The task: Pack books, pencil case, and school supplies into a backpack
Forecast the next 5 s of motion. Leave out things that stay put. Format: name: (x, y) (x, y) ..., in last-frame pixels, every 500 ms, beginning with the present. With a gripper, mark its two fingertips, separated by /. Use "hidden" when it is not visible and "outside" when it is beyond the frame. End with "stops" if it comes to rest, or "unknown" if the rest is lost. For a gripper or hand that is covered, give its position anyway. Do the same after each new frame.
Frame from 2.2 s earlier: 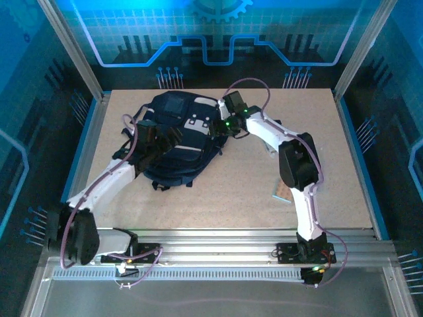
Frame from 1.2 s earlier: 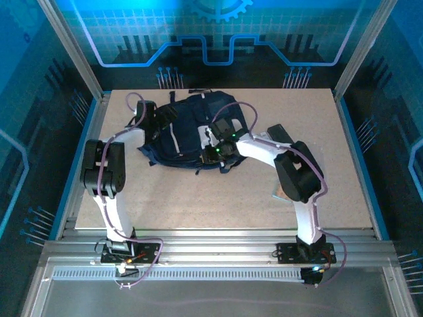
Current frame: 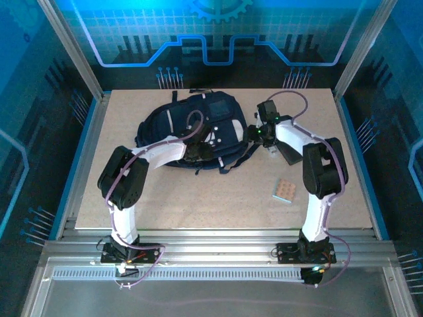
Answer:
navy blue backpack: (192, 131) (191, 127) (192, 126) (192, 126) (200, 122) stops
left gripper: (211, 151)/(211, 157) (208, 149)/(208, 154) (201, 151)/(201, 155) (188, 150)/(188, 154) (177, 147)/(177, 151) (189, 147)/(189, 153) (205, 146)/(205, 153) (208, 148)/(207, 153) (205, 155)/(203, 158) (202, 151)/(201, 155) (201, 149)/(200, 153)
right gripper: (246, 131)/(247, 139) (241, 137)/(243, 142) (243, 137)/(243, 142) (243, 137)/(243, 142) (248, 123)/(248, 128) (248, 119)/(247, 126) (245, 126)/(244, 134) (244, 132)/(243, 139) (243, 132)/(242, 140) (238, 133)/(237, 141) (221, 139)/(221, 146)

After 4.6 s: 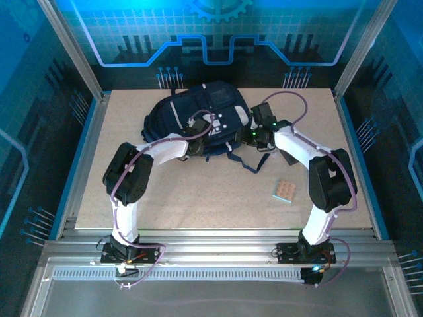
navy blue backpack: (198, 120) (200, 124) (199, 126) (197, 128) (198, 130) (198, 131) (198, 131) (193, 133) stops
left gripper: (202, 150)/(200, 154) (200, 149)/(200, 153) (197, 153)/(196, 158) (193, 157)/(192, 162) (203, 159)/(202, 164) (218, 151)/(217, 157) (190, 164)/(189, 168) (200, 170)/(199, 174) (206, 164)/(205, 170) (212, 158)/(212, 166) (216, 153)/(216, 162)
right gripper: (237, 133)/(236, 141) (217, 141)/(217, 147) (225, 133)/(225, 139) (232, 125)/(232, 130) (234, 119)/(233, 125) (229, 135)/(227, 144) (214, 137)/(213, 143) (214, 139)/(214, 145) (215, 131)/(214, 137) (215, 124)/(214, 129) (216, 118)/(215, 124)

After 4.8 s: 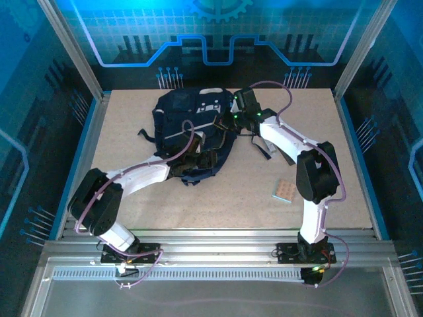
navy blue backpack: (194, 133) (196, 131) (198, 129) (199, 127) (200, 126) (199, 127) (197, 127) (199, 131) (205, 136) stops
left gripper: (216, 155)/(215, 164) (216, 152)/(216, 160) (217, 149)/(216, 157) (213, 147)/(213, 155) (208, 144)/(207, 151) (202, 142)/(201, 150) (190, 141)/(188, 149) (195, 143)/(194, 151) (215, 147)/(213, 155) (219, 154)/(218, 162) (200, 158)/(200, 166)
right gripper: (215, 119)/(214, 124) (216, 117)/(215, 123) (217, 116)/(216, 121) (217, 115)/(216, 120) (217, 115)/(216, 120) (217, 116)/(216, 122) (221, 115)/(219, 121) (223, 120)/(229, 129) (223, 133)/(235, 145) (224, 142)/(233, 151) (225, 140)/(233, 148)

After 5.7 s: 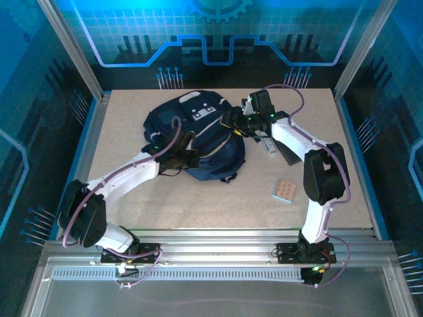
left gripper: (199, 155)/(198, 164) (223, 146)/(222, 155) (198, 150)/(197, 159) (178, 137)/(178, 146) (221, 132)/(219, 145) (229, 142)/(224, 154) (228, 144)/(223, 154) (227, 145)/(223, 154) (217, 132)/(215, 141) (208, 122)/(208, 130) (207, 118)/(207, 126)
right gripper: (221, 122)/(235, 132) (222, 135)/(239, 145) (221, 141)/(226, 147) (219, 140)/(228, 149) (256, 126)/(253, 137) (268, 137)/(266, 149) (271, 136)/(268, 147) (273, 134)/(270, 145) (272, 132)/(271, 145) (276, 149)/(293, 142) (278, 150)/(294, 145)

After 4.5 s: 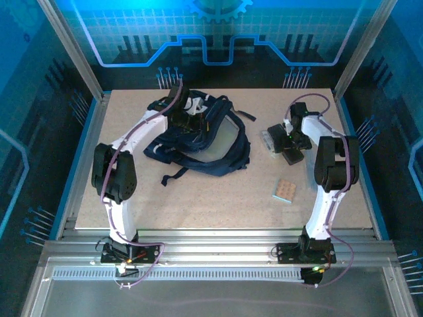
black pencil case: (286, 144) (287, 144) (288, 135) (246, 127) (213, 132) (207, 132) stops
left gripper: (208, 122)/(208, 130) (207, 118)/(207, 126) (206, 114)/(206, 122) (209, 114)/(211, 122) (208, 110)/(211, 118) stops
right gripper: (276, 149)/(293, 142) (278, 150)/(294, 145) (280, 143)/(295, 139) (239, 133)/(253, 134) (213, 135)/(224, 143) (231, 117)/(235, 126) (251, 125)/(253, 135) (273, 143)/(283, 153) (296, 159)/(320, 168) (302, 162)/(320, 168) (302, 159)/(311, 162)

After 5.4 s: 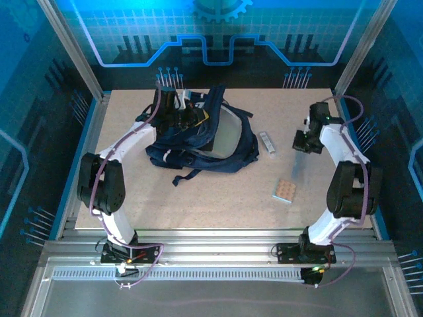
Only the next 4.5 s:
clear bluish plastic stationery pouch: (302, 155) (243, 129) hidden hidden hidden hidden hidden hidden hidden hidden
left gripper: (205, 110)/(208, 118) (204, 109)/(206, 117) (201, 107)/(204, 114) (203, 104)/(207, 111) (207, 106)/(211, 114) (180, 126)/(184, 134) (176, 128)/(177, 140) (173, 129)/(170, 145) (176, 135)/(172, 152) (176, 140)/(170, 159)
right gripper: (294, 147)/(303, 151) (242, 124)/(245, 129) (215, 126)/(218, 132) (214, 125)/(215, 134) (227, 123)/(225, 133) (204, 149)/(203, 162) stops

